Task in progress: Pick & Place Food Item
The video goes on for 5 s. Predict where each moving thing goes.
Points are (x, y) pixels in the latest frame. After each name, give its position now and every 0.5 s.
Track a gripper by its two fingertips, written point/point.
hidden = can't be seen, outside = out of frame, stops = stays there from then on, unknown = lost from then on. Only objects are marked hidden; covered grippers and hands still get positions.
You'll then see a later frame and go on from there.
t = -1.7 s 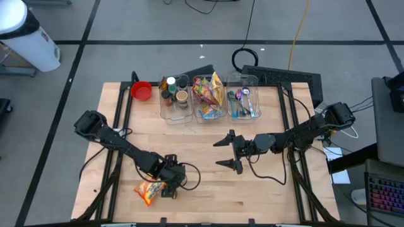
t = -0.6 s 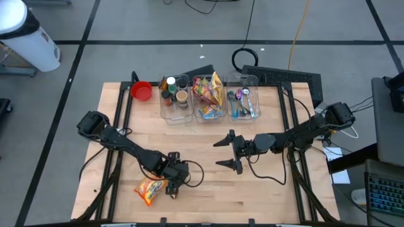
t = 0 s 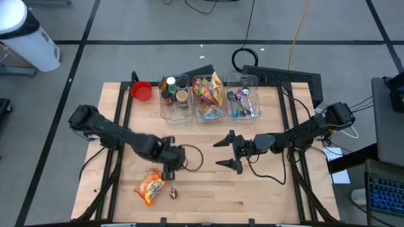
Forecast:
robot's left gripper: (176, 157)/(176, 164) (169, 109)/(171, 116) (168, 102)/(170, 107) (167, 104)/(170, 108) (167, 106)/(171, 111) (166, 101)/(175, 110) (157, 99)/(166, 108) (137, 109)/(149, 114) (148, 110)/(159, 116) (156, 116)/(163, 124) (169, 158)/(160, 173)

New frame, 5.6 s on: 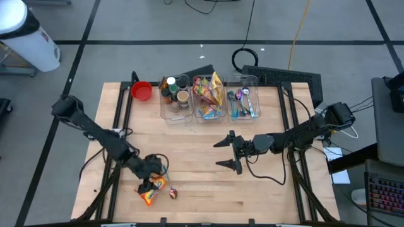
orange snack bag: (151, 187) (152, 186) (154, 183) (166, 166) (190, 126) (202, 105) (203, 102) stops
robot's left gripper: (160, 175)/(158, 190) (159, 175)/(159, 188) (159, 181)/(159, 183) (173, 164)/(173, 165) (193, 116)/(194, 117) (203, 90)/(204, 92) (206, 93)/(207, 95) (197, 88)/(202, 98) (171, 146)/(165, 160) (174, 186)/(166, 200) (180, 190)/(175, 204)

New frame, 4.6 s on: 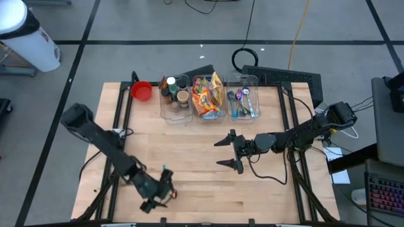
iridescent metal spoon: (170, 183) (170, 183) (170, 183) (169, 184) (168, 185) (173, 175) (186, 156) (202, 140) (209, 137) (209, 141) (209, 144)
robot's left gripper: (175, 192)/(167, 206) (178, 192)/(173, 206) (177, 191)/(174, 203) (175, 195)/(173, 202) (177, 194)/(177, 195) (182, 190)/(182, 190) (190, 162)/(190, 162) (210, 135)/(210, 135) (211, 138)/(211, 138) (210, 142)/(210, 142) (211, 143)/(211, 143)
robot's right gripper: (216, 162)/(214, 146) (216, 162)/(214, 145) (216, 162)/(214, 145) (216, 162)/(214, 145) (216, 162)/(214, 145) (216, 161)/(214, 144) (217, 159)/(214, 143) (213, 145)/(214, 127) (205, 142)/(205, 126) (203, 143)/(202, 132) (203, 143)/(203, 142)

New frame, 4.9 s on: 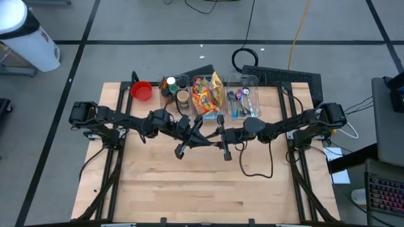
iridescent metal spoon: (209, 144) (207, 144) (224, 111) (241, 100) (239, 102) stops
robot's left gripper: (211, 144)/(211, 144) (212, 138)/(211, 142) (196, 116)/(196, 128) (195, 114)/(198, 124) (194, 113)/(197, 123) (186, 111)/(189, 121) (156, 106)/(159, 116) (158, 117)/(160, 127) (153, 118)/(155, 127) stops
robot's right gripper: (203, 142)/(202, 139) (204, 145)/(204, 145) (218, 115)/(218, 115) (247, 97)/(247, 97) (244, 104)/(245, 103) (242, 106)/(247, 101) (257, 111)/(261, 106) (253, 124)/(254, 117) (255, 127)/(255, 119) (255, 143)/(253, 134) (254, 145)/(252, 135)

